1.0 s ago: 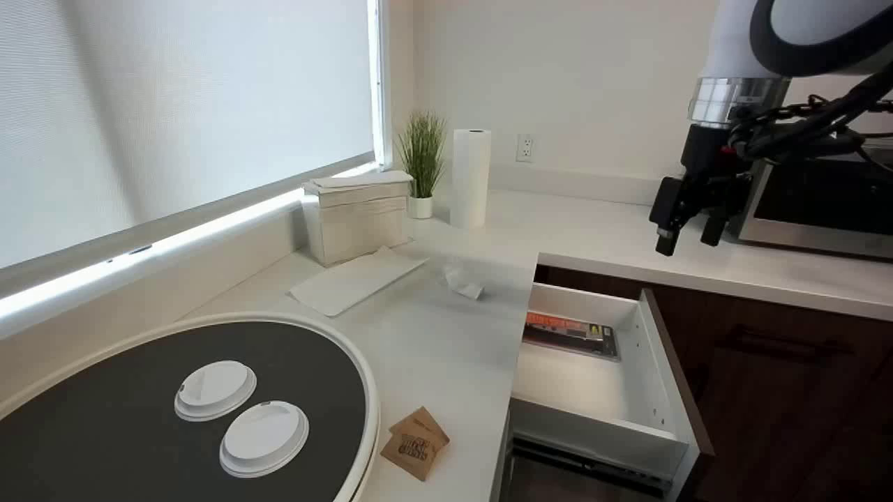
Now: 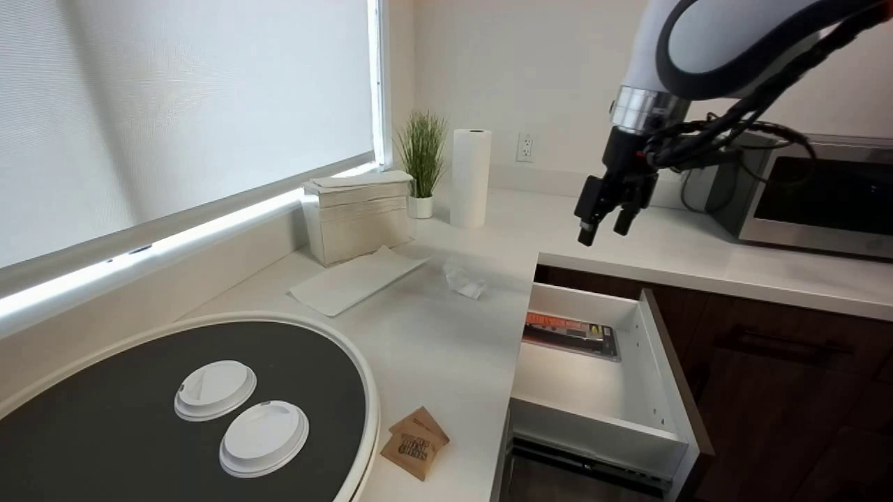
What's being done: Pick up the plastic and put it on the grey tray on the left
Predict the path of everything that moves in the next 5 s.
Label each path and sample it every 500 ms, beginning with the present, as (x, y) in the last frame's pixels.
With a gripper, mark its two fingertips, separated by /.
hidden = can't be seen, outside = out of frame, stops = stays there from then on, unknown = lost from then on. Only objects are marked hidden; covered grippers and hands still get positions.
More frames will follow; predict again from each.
clear plastic bag with white contents: (463, 283) (463, 283) (463, 283) (460, 283) (446, 284) (405, 303) (387, 307) (334, 304) (248, 306) (197, 341) (112, 423)
gripper: (617, 233)/(585, 244) (534, 251)/(509, 263) (491, 268)/(471, 285) (462, 277)/(453, 287) (448, 283)/(448, 284) (409, 301)/(409, 301) (399, 306)/(399, 306) (360, 292)/(360, 292) (256, 310)/(256, 310) (233, 321)/(233, 321) (137, 418)/(137, 419)

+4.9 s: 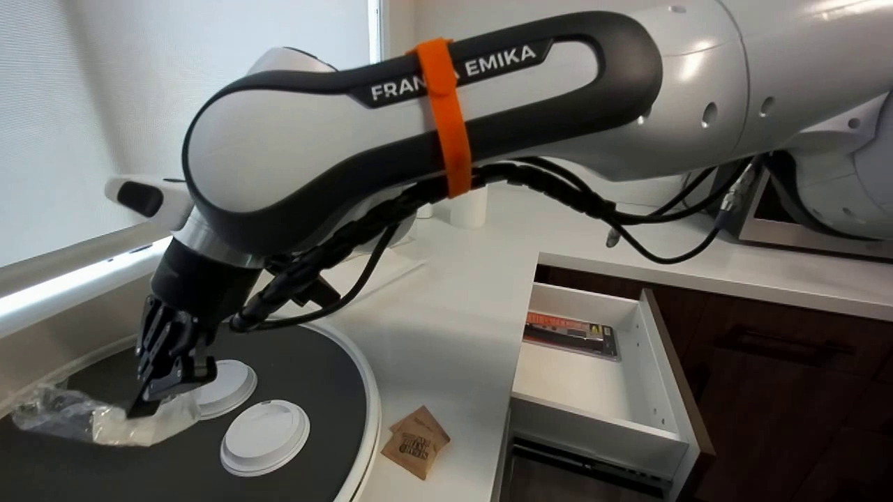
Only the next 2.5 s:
clear plastic bag with white contents: (109, 417) (128, 462) stops
gripper: (144, 408)/(144, 408) (123, 398)/(136, 430) (177, 268)/(208, 315) (304, 163)/(328, 197) (384, 180)/(388, 214) unknown

